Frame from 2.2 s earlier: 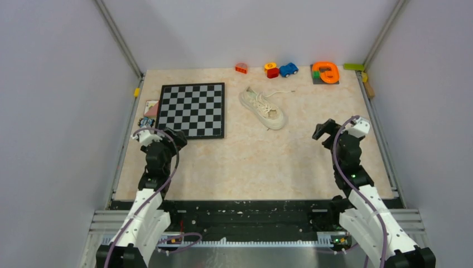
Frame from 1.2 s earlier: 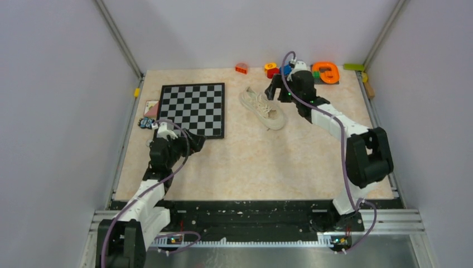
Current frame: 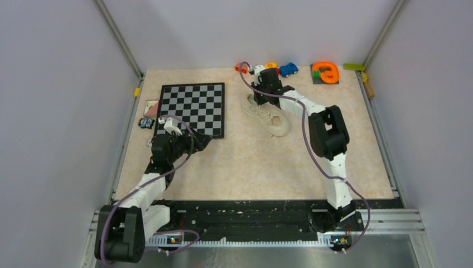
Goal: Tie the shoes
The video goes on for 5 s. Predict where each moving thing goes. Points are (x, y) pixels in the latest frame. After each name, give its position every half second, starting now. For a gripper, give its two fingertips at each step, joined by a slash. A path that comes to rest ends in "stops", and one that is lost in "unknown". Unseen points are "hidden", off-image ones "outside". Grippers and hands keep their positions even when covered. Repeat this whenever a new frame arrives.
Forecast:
cream lace-up sneaker: (265, 115) (257, 151) (252, 149) (252, 149) (251, 151) (246, 152) stops
robot's left gripper: (201, 138)/(212, 136) (217, 136)/(230, 139) (221, 118)/(235, 119) (234, 130)/(237, 130) (239, 158)/(241, 158) (241, 159)/(244, 159) (224, 154)/(227, 154) (222, 152)/(226, 152) (223, 153)/(227, 153) (234, 156)/(237, 157) (235, 151)/(239, 153)
robot's right gripper: (254, 100)/(254, 99) (246, 131)/(256, 121) (267, 166)/(276, 162) (268, 173)/(270, 172) (270, 138)/(273, 138) (264, 128)/(269, 128) (250, 155)/(257, 152) (248, 154)/(255, 152) (243, 147)/(251, 146) (248, 146)/(251, 145) (250, 141)/(252, 141)

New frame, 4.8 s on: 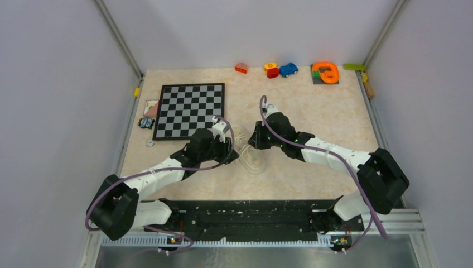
robot's left gripper: (235, 154)/(239, 155) (234, 149)/(237, 150) (222, 147)/(225, 147) (208, 144)/(211, 144) (206, 144)/(209, 144) (209, 145)/(212, 145) (225, 148)/(229, 149) (230, 142)/(234, 144) stops
robot's right gripper: (249, 141)/(250, 141) (249, 149)/(253, 147) (239, 163)/(248, 160) (232, 156)/(243, 158) (232, 155)/(238, 157) (236, 143)/(236, 143) (266, 138)/(267, 139) (275, 142)/(284, 144) (256, 142)/(261, 140) (250, 146)/(255, 143) (248, 142)/(249, 141)

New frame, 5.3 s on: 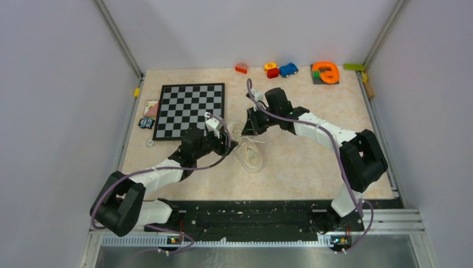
robot's left gripper: (230, 137)/(238, 143) (226, 133)/(236, 139) (224, 132)/(234, 137) (204, 129)/(214, 129) (187, 134)/(196, 129) (182, 136)/(191, 130) (181, 136)/(191, 130) (182, 138)/(192, 132) (188, 138)/(197, 133) (196, 136)/(205, 133) (207, 137)/(217, 137)
robot's right gripper: (242, 134)/(243, 134) (241, 139)/(242, 138) (244, 142)/(247, 140) (231, 155)/(236, 148) (225, 156)/(228, 149) (228, 157)/(230, 151) (235, 152)/(235, 150) (230, 148)/(230, 148) (244, 135)/(244, 134) (258, 131)/(258, 131) (276, 129)/(277, 130)

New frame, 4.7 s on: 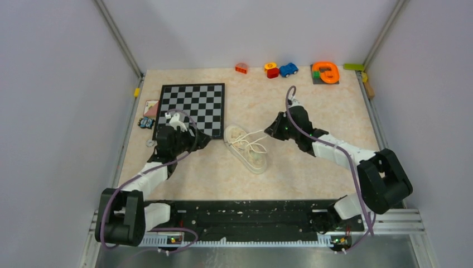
robot's left gripper: (202, 139)/(211, 137) (213, 136)/(223, 137) (221, 139)/(230, 141) (231, 152)/(231, 152) (235, 145)/(235, 145) (231, 137)/(231, 137) (235, 130)/(237, 131) (235, 128)/(238, 130) (236, 129)/(239, 131) (239, 126)/(243, 131) (239, 128)/(244, 134)
robot's right gripper: (266, 130)/(266, 130) (280, 124)/(289, 127) (260, 137)/(267, 134) (274, 163)/(277, 162) (259, 163)/(262, 162) (261, 152)/(267, 149) (262, 164)/(268, 155) (257, 158)/(259, 153) (256, 156)/(256, 156) (251, 139)/(251, 139) (249, 136)/(249, 136)

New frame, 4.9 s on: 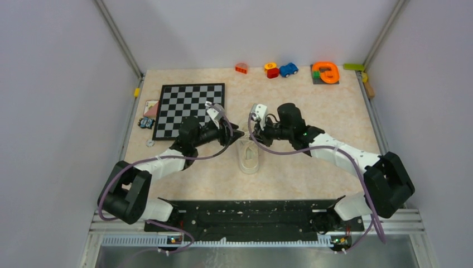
robot's left gripper: (239, 127)/(244, 133) (242, 130)/(247, 137) (246, 131)/(249, 139) (248, 134)/(248, 134) (247, 134)/(247, 134) stops
robot's right gripper: (250, 137)/(250, 137) (249, 137)/(249, 136) (248, 136)/(248, 136) (248, 137)/(248, 136) (266, 136)/(271, 129) (272, 128)/(281, 127) (265, 133)/(274, 129) (266, 135)/(268, 133) (274, 126)/(274, 126) (266, 140)/(266, 140) (260, 149)/(260, 149)

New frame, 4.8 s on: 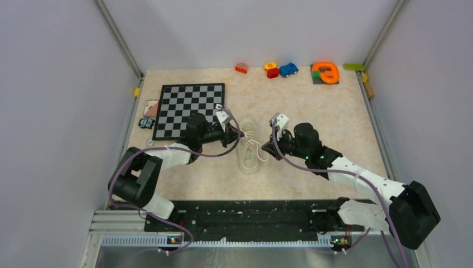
robot's left gripper: (244, 134)/(244, 134) (244, 134)/(244, 134) (245, 134)/(245, 134) (245, 135)/(245, 135) (248, 139)/(248, 139) (247, 138)/(250, 145) (229, 119)/(244, 126) (237, 129)/(246, 126) (247, 123)/(247, 123) (253, 111)/(253, 111) (257, 114)/(257, 114)
robot's right gripper: (262, 147)/(262, 147) (253, 153)/(253, 153) (250, 142)/(250, 142) (258, 134)/(258, 134) (254, 131)/(254, 131) (253, 131)/(253, 131) (252, 132)/(252, 132) (251, 133)/(251, 133) (251, 134)/(252, 134) (258, 139)/(265, 135) (252, 130)/(260, 127)

